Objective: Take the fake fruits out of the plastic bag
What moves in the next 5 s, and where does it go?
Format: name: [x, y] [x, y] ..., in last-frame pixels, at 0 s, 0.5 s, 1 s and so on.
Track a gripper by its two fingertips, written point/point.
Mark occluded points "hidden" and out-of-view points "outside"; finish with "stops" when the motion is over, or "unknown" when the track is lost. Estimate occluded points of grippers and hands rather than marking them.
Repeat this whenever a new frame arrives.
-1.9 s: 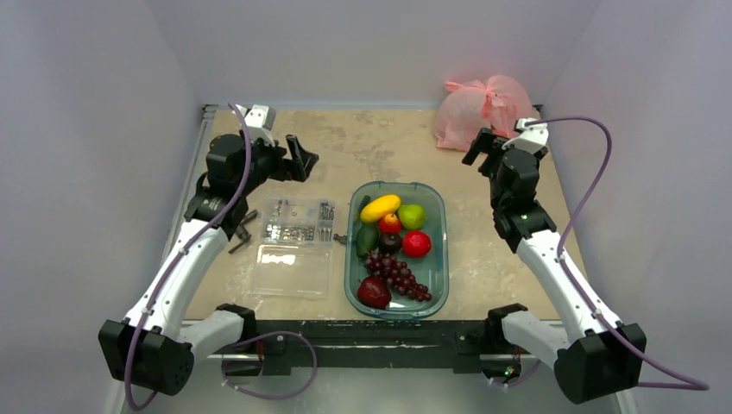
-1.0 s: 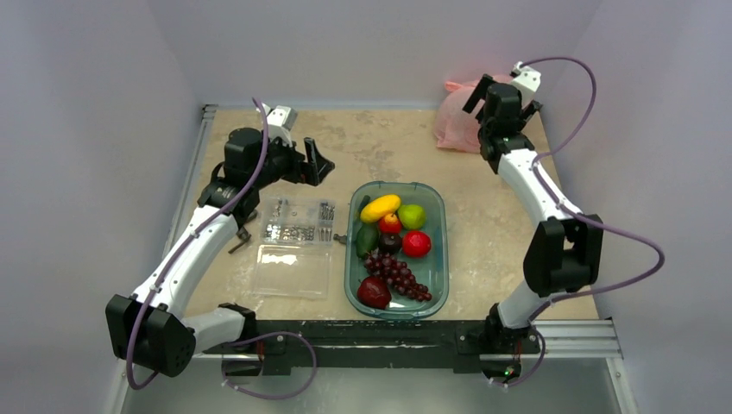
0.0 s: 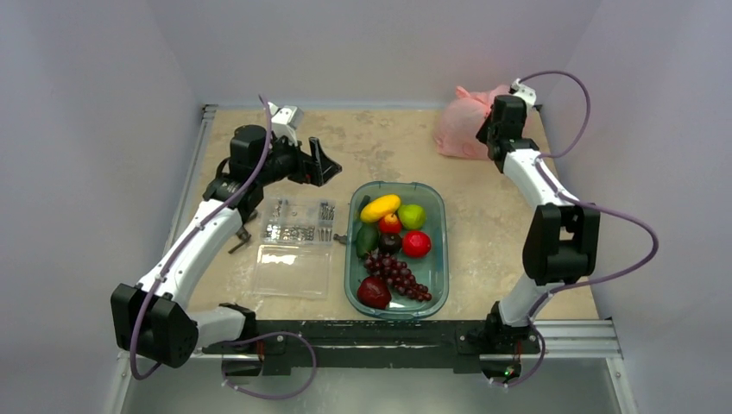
pink plastic bag: [478, 123] [462, 141] [403, 153] [397, 154] [396, 154] [396, 154] [399, 158] [399, 158] [404, 158] [409, 159] [412, 159]
robot's left gripper: [316, 160]/[340, 166] [326, 166]/[348, 171] [324, 162]/[347, 167] [324, 158]/[347, 163] [369, 149]/[390, 161] [384, 146]/[384, 146] [385, 148]/[385, 148] [391, 148]/[391, 148] [388, 153]/[388, 153] [376, 161]/[376, 161] [359, 164]/[377, 166]
robot's right gripper: [486, 129]/[486, 129] [420, 135]/[420, 135] [363, 168]/[363, 168] [380, 177]/[380, 177] [392, 191]/[392, 191] [400, 190]/[406, 187] [402, 145]/[427, 139] [399, 153]/[416, 146] [411, 148]/[411, 148] [447, 151]/[447, 151] [442, 149]/[442, 149]

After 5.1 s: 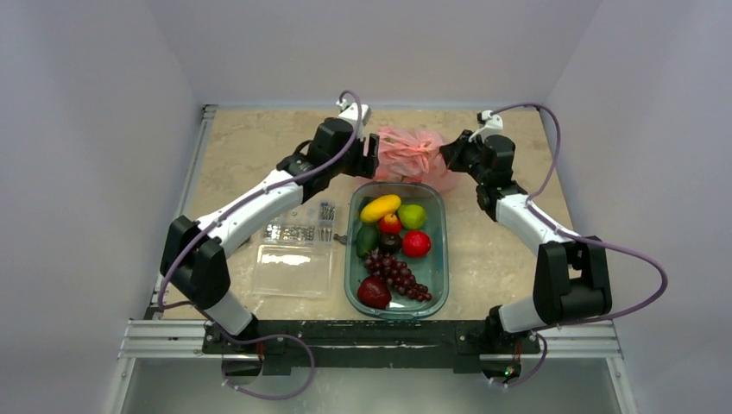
yellow banana: hidden hidden hidden hidden [404, 152] hidden hidden hidden [422, 150] [422, 150] hidden
robot's left gripper: [354, 156]/[377, 162] [365, 144]/[385, 161] [388, 136]/[388, 137] [352, 135]/[352, 135] [368, 167]/[368, 167] [367, 167]/[367, 167] [369, 171]/[369, 171] [356, 164]/[356, 164] [346, 158]/[354, 156] [343, 134]/[369, 136] [344, 134]/[371, 132]
robot's right gripper: [441, 148]/[441, 148] [439, 147]/[439, 147] [438, 147]/[438, 147] [442, 145]/[442, 145] [432, 146]/[435, 145] [410, 152]/[437, 140] [394, 155]/[416, 139] [446, 118]/[446, 118] [442, 117]/[442, 117] [440, 120]/[445, 122] [434, 104]/[463, 105]

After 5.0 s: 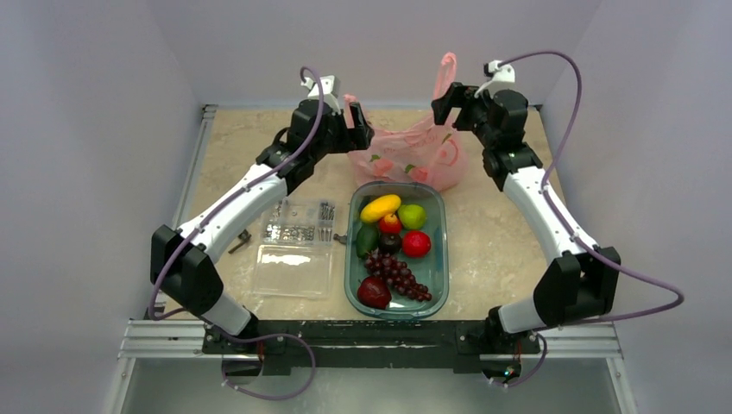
pink plastic bag: [409, 154] [408, 154] [398, 130] [380, 98] [372, 114] [369, 133] stops
robot's left gripper: [344, 133]/[372, 130] [334, 107]/[366, 103] [358, 96]/[358, 96] [322, 24]/[322, 24] [332, 139]/[332, 139] [343, 154]/[343, 154] [348, 163]/[348, 163] [349, 175]/[349, 175] [355, 178]/[355, 178] stops
robot's right gripper: [433, 101]/[463, 102] [422, 85]/[450, 85] [428, 64]/[429, 64] [428, 12]/[428, 12] [405, 98]/[420, 98] [362, 129]/[377, 126] [360, 154]/[368, 154] [371, 157]/[378, 157] [365, 131]/[374, 131] [366, 130]/[382, 124] [372, 132]/[392, 124]

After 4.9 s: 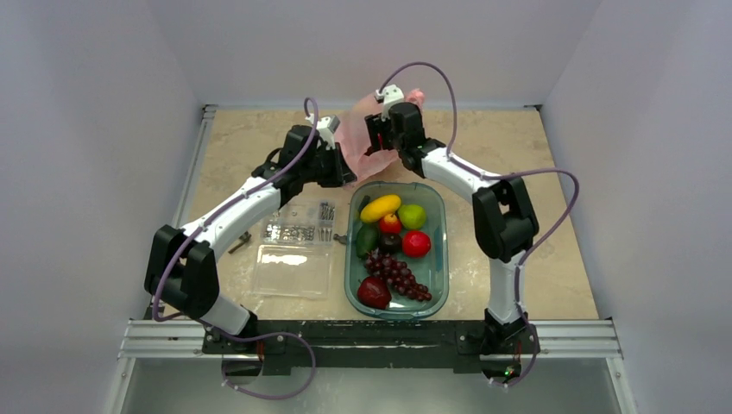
pink plastic bag: [374, 135] [373, 135] [371, 130] [369, 132] [374, 133] [374, 135] [366, 136] [361, 133] [355, 135] [349, 143] [352, 146]
large red apple: [380, 137] hidden [373, 135] [374, 134] [375, 136] [374, 134] [376, 133] [376, 133] [372, 139] [367, 155] [365, 153]
red-orange mango: hidden hidden hidden [390, 125] hidden [390, 120] [390, 118] [389, 119] hidden [369, 126] [370, 127]
yellow banana: hidden hidden hidden [368, 113] [372, 113] [372, 117] [370, 116] [367, 113] [361, 119] hidden [357, 133]
robot's left gripper: [356, 178]/[356, 178] [352, 168]/[352, 168] [352, 169]/[352, 169] [344, 176]/[344, 176] [339, 175]/[354, 175] [331, 146]/[362, 156] [335, 131]/[365, 138] [355, 121]/[358, 121] [335, 93]/[335, 93] [341, 141]/[367, 145] [356, 156]/[377, 162]
robot's right gripper: [372, 134]/[392, 127] [379, 140]/[389, 136] [358, 125]/[373, 123] [349, 97]/[365, 101] [357, 137]/[378, 134] [366, 161]/[378, 160] [372, 145]/[381, 144] [371, 152]/[379, 152] [367, 162]/[374, 162] [360, 164]/[367, 164] [351, 166]/[359, 165]

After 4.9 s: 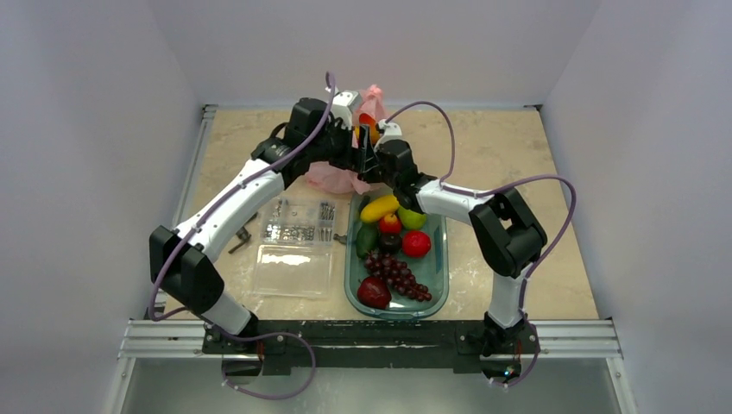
pink plastic bag: [350, 145] [364, 149] [360, 144] [366, 137] [377, 147] [383, 151] stops
large red apple: [365, 153] [364, 150] [360, 150] [364, 148] [380, 152] [377, 153] [376, 153] [377, 155] [383, 161] [400, 196] [419, 251]
red-orange mango: [369, 127] [371, 129] hidden [374, 128] hidden hidden hidden hidden [392, 134] stops
yellow banana: [357, 133] [358, 134] [352, 130] [358, 132] [372, 132] [371, 134] hidden hidden [371, 133] stops
robot's left gripper: [357, 154]/[378, 160] [345, 180]/[351, 181] [334, 190]/[341, 192] [340, 177]/[340, 177] [337, 198]/[337, 198] [344, 201]/[344, 201] [344, 200]/[344, 200] [344, 201]/[344, 201] [344, 200]/[344, 200] [349, 200]/[349, 200] [351, 201]/[351, 201]
robot's right gripper: [351, 166]/[359, 165] [353, 165]/[360, 165] [344, 133]/[352, 132] [393, 130]/[402, 130] [377, 138]/[392, 136] [367, 139]/[391, 134] [365, 148]/[388, 142] [364, 148]/[385, 142] [367, 132]/[389, 128] [388, 196]/[411, 192] [408, 258]/[431, 254]

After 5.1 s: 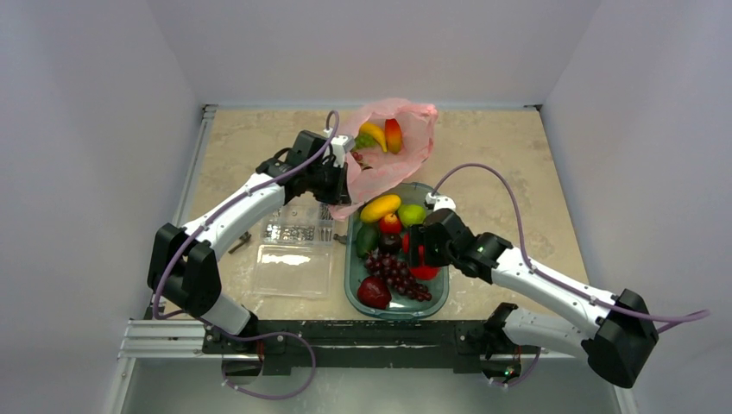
red-orange mango: [393, 135] [393, 135] hidden hidden hidden hidden hidden [385, 124] [379, 130] [388, 187] [407, 245]
robot's right gripper: [408, 257]/[432, 254] [395, 237]/[426, 231] [375, 179]/[394, 174] [373, 145]/[386, 141] [382, 136]/[398, 132] [381, 132]/[398, 127] [384, 132]/[392, 129] [385, 121]/[395, 120] [377, 130]/[387, 128] [390, 181]/[400, 177] [402, 270]/[410, 263]

